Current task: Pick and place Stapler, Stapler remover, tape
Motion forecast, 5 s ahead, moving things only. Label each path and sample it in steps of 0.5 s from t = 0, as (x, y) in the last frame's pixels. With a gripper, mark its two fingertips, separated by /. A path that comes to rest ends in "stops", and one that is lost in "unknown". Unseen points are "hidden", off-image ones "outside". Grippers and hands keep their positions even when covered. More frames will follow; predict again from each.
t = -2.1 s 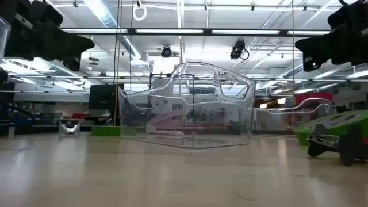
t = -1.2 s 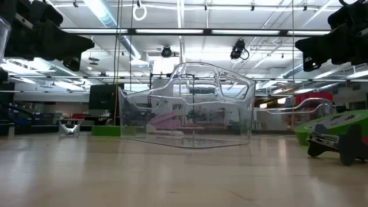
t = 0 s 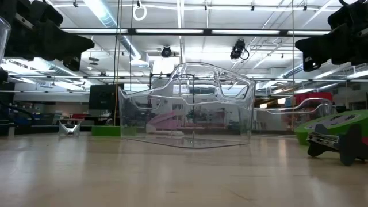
robot's right gripper: (298, 45)/(297, 46) (298, 45)/(297, 45) (298, 45)/(297, 45) (298, 44)/(297, 45) (298, 45)/(297, 46) (298, 45)/(297, 45) (298, 44)/(297, 45) (298, 42)/(297, 43) (300, 24)/(299, 25) outside outside

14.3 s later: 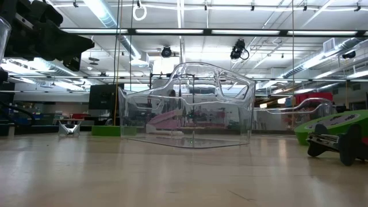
red stapler: hidden hidden hidden hidden hidden hidden (286, 1) (225, 11) (206, 29) (193, 52) (189, 82)
robot's right gripper: outside outside outside outside outside outside outside (231, 8)/(225, 17) (202, 37)/(202, 44) (193, 50)/(197, 58) (186, 82)/(192, 88)

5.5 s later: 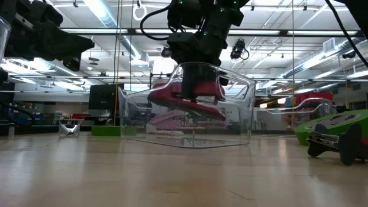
red stapler: (187, 99) (189, 101) (191, 102) (191, 99) (190, 88) (190, 70) (194, 62) (192, 54) (191, 47) (190, 56) (193, 79)
robot's right gripper: (184, 97)/(191, 102) (186, 99)/(193, 103) (188, 100)/(195, 104) (189, 100)/(196, 104) (188, 86)/(195, 91) (188, 69)/(195, 77) (192, 57)/(199, 65) (196, 57)/(203, 65) (191, 42)/(197, 51) (190, 49)/(197, 57) (187, 82)/(195, 87)

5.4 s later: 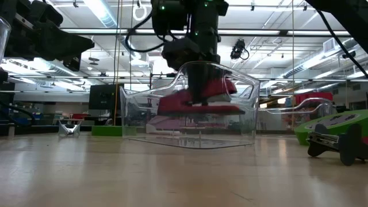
red stapler: (200, 100) (201, 114) (203, 122) stops
robot's right gripper: (198, 105)/(205, 107) (199, 112)/(206, 114) (192, 110)/(205, 114) (187, 72)/(197, 80) (198, 42)/(205, 53) (243, 56)/(243, 65) (290, 77)/(276, 82) (310, 95)/(290, 99) (323, 116)/(298, 118) (314, 124)/(287, 124) (318, 133)/(291, 132)

